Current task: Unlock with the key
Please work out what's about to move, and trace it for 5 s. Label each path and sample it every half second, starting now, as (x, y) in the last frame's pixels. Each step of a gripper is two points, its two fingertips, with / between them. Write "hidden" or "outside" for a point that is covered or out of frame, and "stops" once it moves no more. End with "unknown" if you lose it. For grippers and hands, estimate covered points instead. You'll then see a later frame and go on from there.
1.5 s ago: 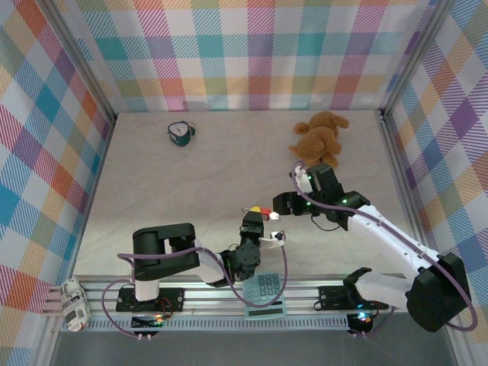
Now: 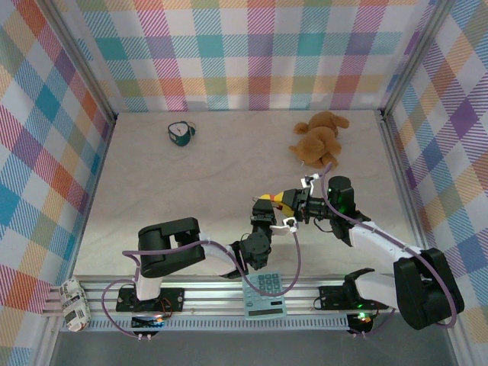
robot's left gripper: (267, 196)/(269, 201) (258, 192)/(265, 206) (232, 173)/(246, 192) (252, 192)/(255, 203) (256, 198)/(256, 198) (256, 197)/(256, 198) (251, 197)/(251, 197) (249, 185)/(255, 205) (271, 197)/(274, 210) (273, 199)/(274, 205) (265, 195)/(266, 200)
robot's right gripper: (275, 200)/(277, 205) (275, 192)/(277, 197) (275, 194)/(279, 198) (275, 198)/(278, 201) (275, 198)/(278, 201) (276, 198)/(279, 201) (277, 198)/(280, 201) (276, 201)/(280, 204) (274, 203)/(278, 205) (274, 202)/(278, 204) (280, 195)/(289, 201)

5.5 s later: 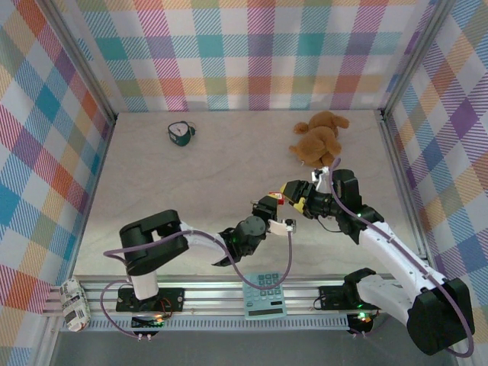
red padlock: (271, 199) (274, 194) (274, 194) (275, 194) (276, 193) (277, 190) (258, 198) (237, 197) (232, 193) (233, 193) (236, 193)
robot's left gripper: (277, 197)/(277, 200) (279, 193)/(280, 196) (279, 193)/(279, 196) (279, 192)/(280, 195) (278, 195)/(280, 206) (237, 181)/(249, 193) (216, 174)/(233, 186) (213, 175)/(231, 187) stops
robot's right gripper: (281, 191)/(289, 201) (282, 194)/(291, 202) (281, 191)/(285, 195) (283, 190)/(285, 193) (284, 191)/(286, 194) (284, 185)/(287, 187) (262, 196)/(265, 198) (241, 192)/(243, 195) (236, 187)/(239, 189) (236, 186)/(239, 188) (240, 180)/(251, 189)

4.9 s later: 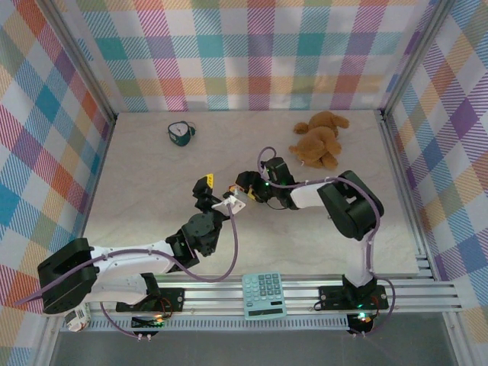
robot's left gripper: (212, 175)/(231, 187) (207, 176)/(229, 188) (199, 181)/(222, 190) (187, 183)/(213, 190) (182, 182)/(210, 188) (168, 177)/(200, 181) (184, 179)/(214, 184) (221, 202)/(248, 210) (215, 209)/(242, 215) stops
robot's right gripper: (237, 181)/(246, 190) (250, 182)/(263, 190) (239, 192)/(251, 192) (233, 192)/(245, 191) (228, 194)/(242, 194) (244, 187)/(260, 185) (277, 196)/(296, 193) (305, 206)/(321, 209) (316, 209)/(325, 212) (322, 209)/(334, 214) (320, 210)/(331, 215)

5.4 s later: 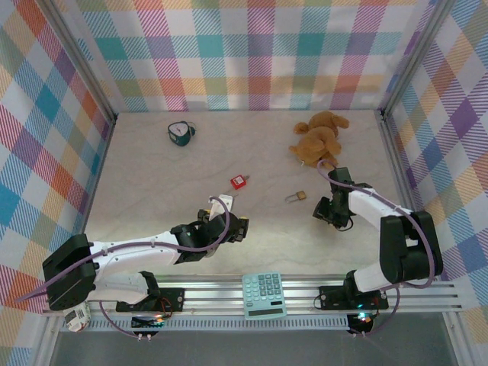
robot's right gripper: (318, 217)/(328, 222) (313, 212)/(324, 217) (314, 202)/(326, 207) (319, 206)/(330, 210) (318, 210)/(330, 214) (320, 214)/(334, 219) (315, 215)/(330, 221) (308, 211)/(322, 217) (306, 197)/(319, 202) (319, 209)/(330, 210) (318, 210)/(327, 211)

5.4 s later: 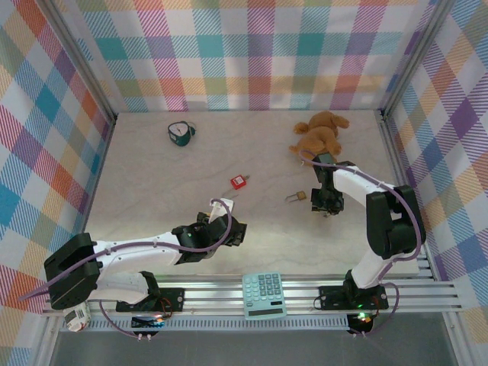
robot's left gripper: (212, 216)/(239, 223) (212, 215)/(239, 222) (211, 216)/(237, 223) (210, 215)/(236, 222) (209, 216)/(235, 223) (209, 216)/(235, 223) (209, 216)/(235, 223) (209, 217)/(235, 224) (209, 216)/(235, 223) (211, 214)/(237, 222) (239, 206)/(258, 226)
robot's right gripper: (318, 210)/(328, 212) (320, 215)/(328, 216) (320, 213)/(324, 214) (310, 208)/(314, 209) (311, 210)/(315, 211) (312, 209)/(316, 210) (311, 211)/(317, 211) (312, 211)/(317, 211) (316, 211)/(317, 211) (311, 200)/(312, 200) (286, 190)/(287, 190)

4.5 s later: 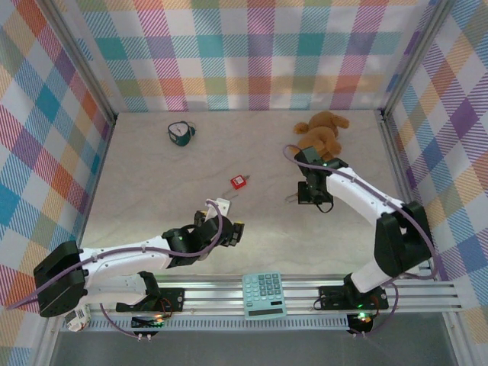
small silver key: hidden hidden hidden hidden (270, 203) (270, 203) (271, 203) (272, 203) (274, 201) (277, 196) (280, 191)
robot's left gripper: (211, 214)/(237, 222) (240, 206)/(259, 226) (261, 192)/(274, 208) (266, 195)/(273, 204) (269, 198)/(273, 203) (270, 200)/(272, 203) (271, 201)/(271, 201) (271, 202)/(271, 202) (267, 201)/(267, 201) (263, 192)/(263, 192) (275, 187)/(275, 187)
robot's right gripper: (311, 200)/(311, 200) (286, 190)/(286, 190) (275, 192)/(276, 192) (272, 195)/(273, 195) (271, 196)/(272, 196) (270, 197)/(271, 196) (272, 197)/(272, 197) (274, 196)/(275, 196) (277, 188)/(288, 188) (286, 184)/(293, 188) (284, 182)/(289, 187)

